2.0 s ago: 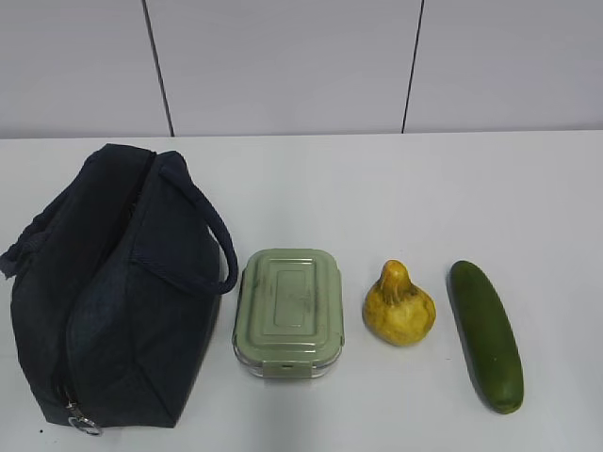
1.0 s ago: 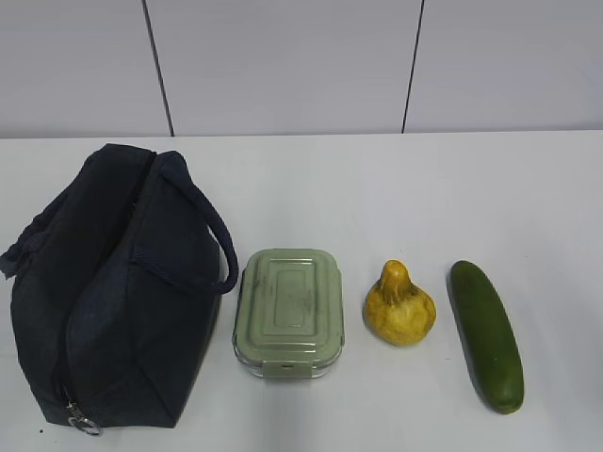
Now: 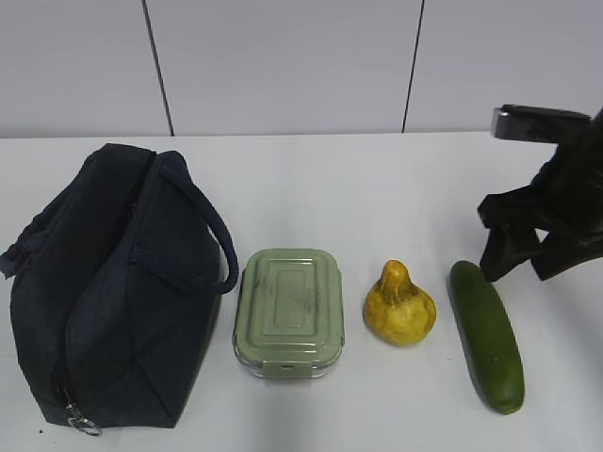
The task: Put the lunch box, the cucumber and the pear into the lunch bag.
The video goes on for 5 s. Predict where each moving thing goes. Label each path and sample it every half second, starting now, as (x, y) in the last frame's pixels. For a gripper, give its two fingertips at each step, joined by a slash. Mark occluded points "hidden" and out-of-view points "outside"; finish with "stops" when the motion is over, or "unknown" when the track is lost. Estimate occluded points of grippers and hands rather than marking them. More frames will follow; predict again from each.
dark blue lunch bag: (117, 290) (117, 290) (117, 290) (117, 290) (117, 290) (117, 290) (117, 290) (118, 290) (133, 274) (139, 266) (143, 263)
green cucumber: (486, 336) (486, 336) (488, 336) (494, 298) (480, 183) (435, 141) (395, 120) (306, 128) (154, 135) (131, 206) (160, 235)
robot's left gripper: outside outside outside outside outside outside outside/(12, 266) (43, 287)/(55, 285) (71, 254)/(72, 254) (73, 244)/(74, 244) (74, 243)/(75, 243)
robot's right gripper: (489, 272)/(535, 272) (462, 312)/(509, 308) (459, 319)/(496, 317) (469, 298)/(501, 294) (454, 164)/(487, 162) (409, 118)/(439, 124) (366, 91)/(393, 104) (303, 103)/(331, 116) (106, 71)/(141, 99) (120, 173)/(149, 191) (137, 203)/(178, 217)

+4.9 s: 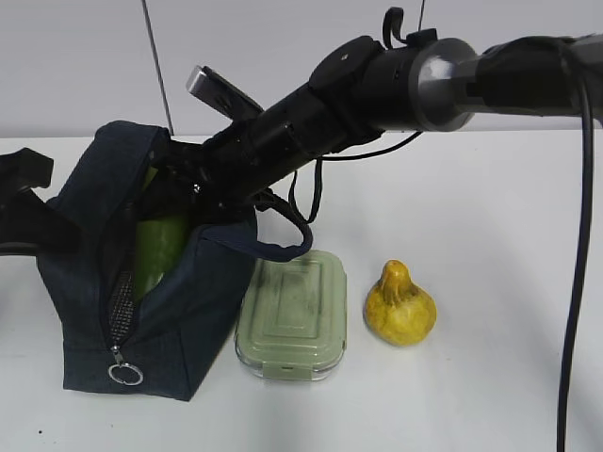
yellow pear: (399, 306) (399, 306) (399, 306) (399, 306) (399, 306) (399, 307) (396, 296) (369, 226) (293, 153) (170, 165) hidden
robot's right gripper: (144, 208)/(177, 218) (121, 174)/(167, 193) (247, 157)/(285, 159) (342, 114)/(385, 103) (391, 220)/(436, 206) (381, 290)/(422, 273) (384, 299)/(414, 286) (391, 270)/(408, 262) (299, 129)/(318, 128) (156, 130)/(179, 131) (155, 197)/(192, 193)

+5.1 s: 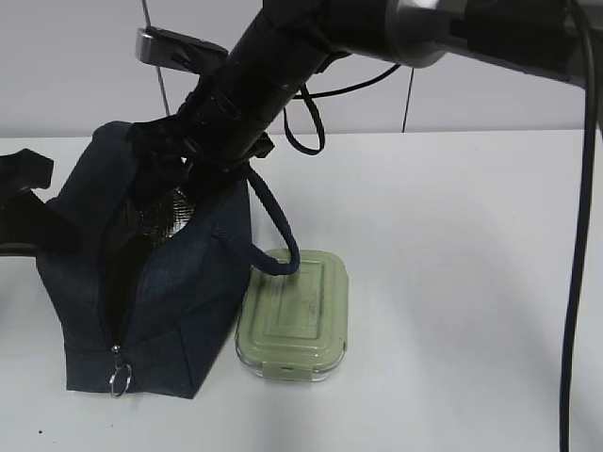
green-lidded lunch box: (292, 315) (292, 315) (292, 315) (292, 315) (292, 315) (292, 315) (292, 315) (292, 315) (292, 315) (292, 315) (314, 300)
robot's right gripper: (146, 195)/(190, 192) (192, 164)/(233, 153) (293, 136)/(330, 115) (401, 138)/(438, 129) (413, 246)/(440, 245) (361, 303)/(379, 311) (377, 280)/(393, 290) (351, 275)/(376, 296) (321, 312)/(353, 334) (311, 299)/(336, 324) (312, 301)/(329, 317)

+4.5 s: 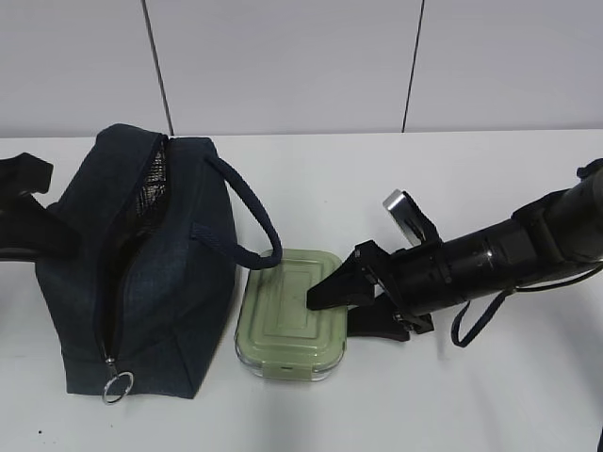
green-lidded lunch box: (292, 315) (314, 300) (337, 285) (356, 234) (316, 145) (198, 93) (153, 142) (185, 220) (184, 236) (166, 247) (160, 250)
robot's right gripper: (311, 299)/(336, 323) (312, 301)/(329, 317) (351, 276)/(364, 294) (381, 243)/(392, 261) (369, 131)/(379, 151) (215, 73)/(232, 98) (188, 129)/(211, 147) (215, 213)/(239, 220) (188, 217)/(214, 225) (139, 162)/(177, 178) (170, 152)/(208, 162)

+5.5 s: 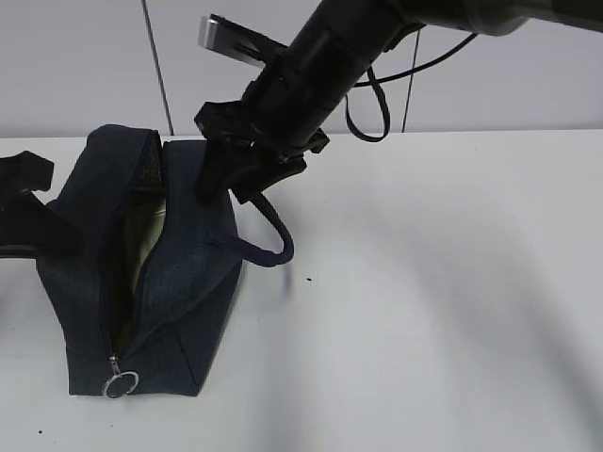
dark blue lunch bag: (143, 262) (145, 261) (200, 249) (254, 237) (289, 231) (305, 235) (307, 238) stops
green-lidded lunch box: (158, 250) (160, 250) (211, 241) (261, 232) (296, 228) (309, 228) stops
robot's left gripper: (74, 245)/(74, 245) (74, 245)/(74, 245) (110, 234)/(110, 234) (186, 215)/(186, 215) (225, 204)/(225, 204) (243, 227)/(243, 227) (254, 228)/(255, 228) (253, 229)/(256, 227) (246, 233)/(260, 226) (232, 236)/(249, 233) (231, 253)/(249, 253)
robot's right gripper: (206, 192)/(237, 193) (198, 214)/(210, 215) (243, 215)/(244, 215) (337, 158)/(338, 158) (385, 151)/(385, 150) (373, 173)/(386, 168) (346, 180)/(389, 168) (338, 154)/(382, 144) (375, 64)/(426, 54) (438, 171)/(486, 152) (417, 313)/(451, 285)

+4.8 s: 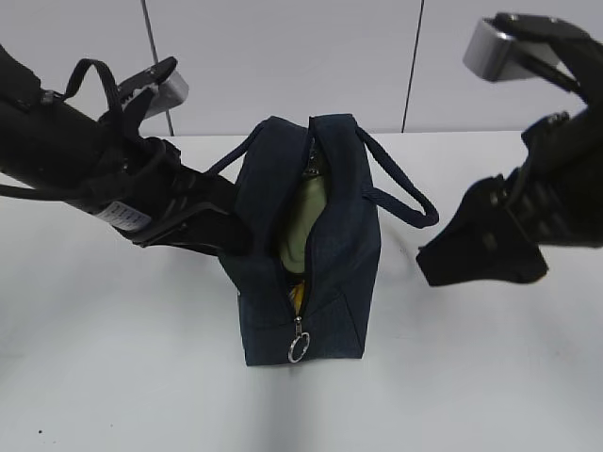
dark blue lunch bag: (305, 239) (306, 240) (308, 239) (310, 239) (310, 239) (311, 238) (311, 237) (312, 237) (312, 237) (313, 234) (315, 230)
robot's left gripper: (230, 246)/(249, 244) (232, 257)/(249, 258) (240, 231)/(268, 226) (231, 256)/(261, 258) (252, 240)/(259, 241) (267, 232)/(267, 232) stops
robot's right gripper: (429, 258)/(471, 234) (390, 380)/(416, 341) (357, 355)/(383, 321) (353, 355)/(379, 323) (346, 348)/(371, 314) (333, 389)/(347, 348) (321, 391)/(334, 355) (307, 377)/(320, 346) (298, 357)/(312, 327) (294, 354)/(308, 325) (303, 340)/(312, 327)

